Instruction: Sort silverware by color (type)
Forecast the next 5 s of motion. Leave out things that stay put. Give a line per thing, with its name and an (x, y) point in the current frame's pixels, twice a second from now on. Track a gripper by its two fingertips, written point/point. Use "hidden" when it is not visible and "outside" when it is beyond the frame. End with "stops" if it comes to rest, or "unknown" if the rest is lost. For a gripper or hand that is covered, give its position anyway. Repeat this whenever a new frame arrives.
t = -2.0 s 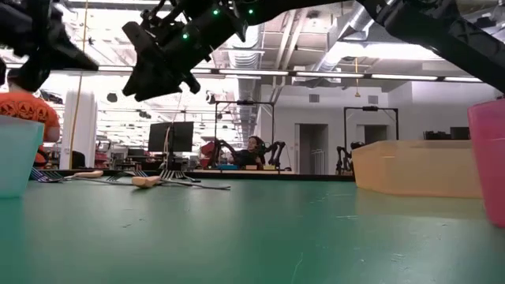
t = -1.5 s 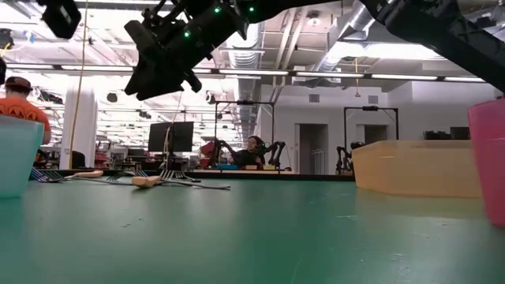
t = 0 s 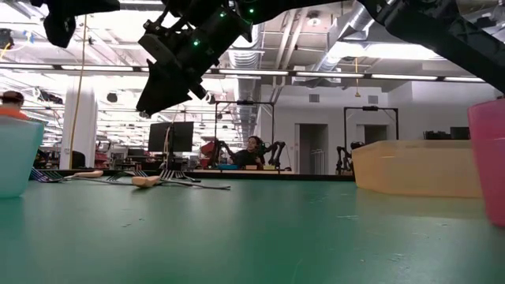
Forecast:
slim metal fork: (181, 183) (181, 183) (181, 183) (181, 183) (181, 183) (181, 183) (181, 183) (180, 180) (178, 174) (180, 173) (189, 176)
robot's left gripper: (120, 7)/(120, 7) outside outside outside outside (95, 6)/(94, 3) (97, 11)/(96, 9) (98, 14)/(97, 12) stops
robot's right gripper: (139, 107)/(148, 111) (152, 112)/(159, 114) (179, 119)/(185, 119) (168, 109)/(175, 112) (149, 143)/(158, 142) (131, 132)/(139, 133) (90, 126)/(105, 127) (93, 150)/(109, 149) (99, 180)/(114, 176) (114, 193)/(122, 191) (121, 192)/(122, 192)

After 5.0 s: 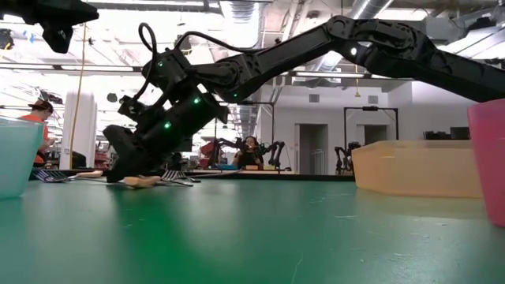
iridescent metal fork: (89, 179) (103, 178) (103, 178) (103, 178) (107, 178) (115, 178) (117, 169) (126, 129) (170, 118) (237, 85) (304, 59)
slim metal fork: (189, 176) (205, 184) (205, 184) (205, 184) (205, 184) (206, 184) (215, 184) (234, 185) stops
wooden-handled fork: (151, 180) (166, 181) (166, 181) (166, 181) (168, 181) (169, 181) (175, 182) (191, 183) stops
wooden-handled fork: (77, 176) (84, 175) (84, 175) (85, 175) (88, 175) (94, 176) stops
robot's right gripper: (121, 192)/(122, 192) (132, 124)/(132, 124) (116, 122)/(125, 123) (106, 166)/(121, 164) (117, 189)/(130, 188) (128, 200)/(129, 200) (126, 175)/(127, 175) (124, 120)/(126, 121) (165, 121)/(166, 121) (235, 82)/(236, 82) (298, 60)/(298, 60)

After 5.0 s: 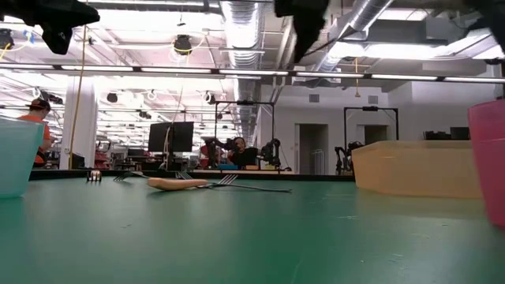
iridescent metal fork: (298, 58) (388, 74) (433, 124) hidden hidden hidden hidden hidden hidden hidden hidden
robot's right gripper: (293, 60)/(294, 61) (379, 73)/(379, 73) (433, 123)/(433, 123) (442, 154)/(442, 154) (449, 177)/(450, 176) (458, 188)/(459, 188) (458, 189)/(460, 188) (439, 161)/(440, 160) (386, 109)/(389, 112) (317, 91)/(322, 95) (246, 98)/(252, 101)

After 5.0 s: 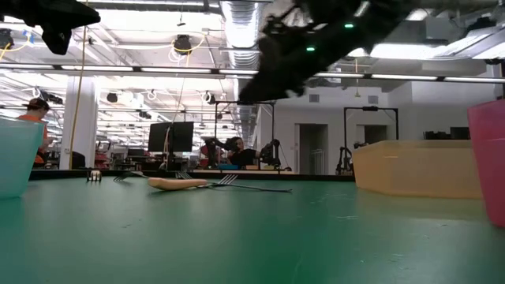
robot's right gripper: (240, 99)/(247, 101) (163, 101)/(171, 103) (143, 145)/(152, 145) (153, 170)/(162, 170) (149, 162)/(158, 163) (150, 173)/(159, 173) (151, 183)/(160, 182) (145, 172)/(154, 171) (139, 159)/(148, 158) (143, 164)/(151, 163) (144, 182)/(153, 180)

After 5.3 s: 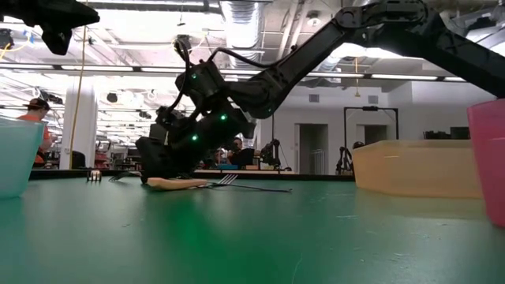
dark metal fork: (151, 178) (148, 177) (150, 154) (166, 109) (198, 64) (267, 23) (342, 16) (403, 54) (463, 85) (500, 94) hidden
robot's right gripper: (148, 186)/(156, 185) (153, 187)/(154, 187) (148, 156)/(149, 156) (158, 110)/(160, 110) (190, 67)/(192, 67) (255, 28)/(256, 28) (334, 12)/(335, 12) (393, 60)/(394, 61) (453, 87)/(454, 88) outside outside

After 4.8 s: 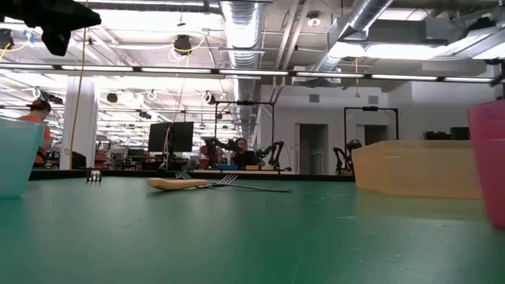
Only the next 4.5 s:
robot's left gripper: (100, 21)/(99, 19) (100, 21)/(99, 19) (100, 21)/(99, 19) (100, 21)/(99, 19) (100, 21)/(99, 19) (100, 21)/(99, 19) (100, 21)/(99, 19) (102, 24)/(101, 22) (103, 29)/(103, 26) (114, 19)/(115, 12)
robot's right gripper: outside outside outside outside outside outside (388, 30)/(390, 30) (253, 38)/(263, 36) (194, 21)/(204, 30) (199, 35)/(207, 41)

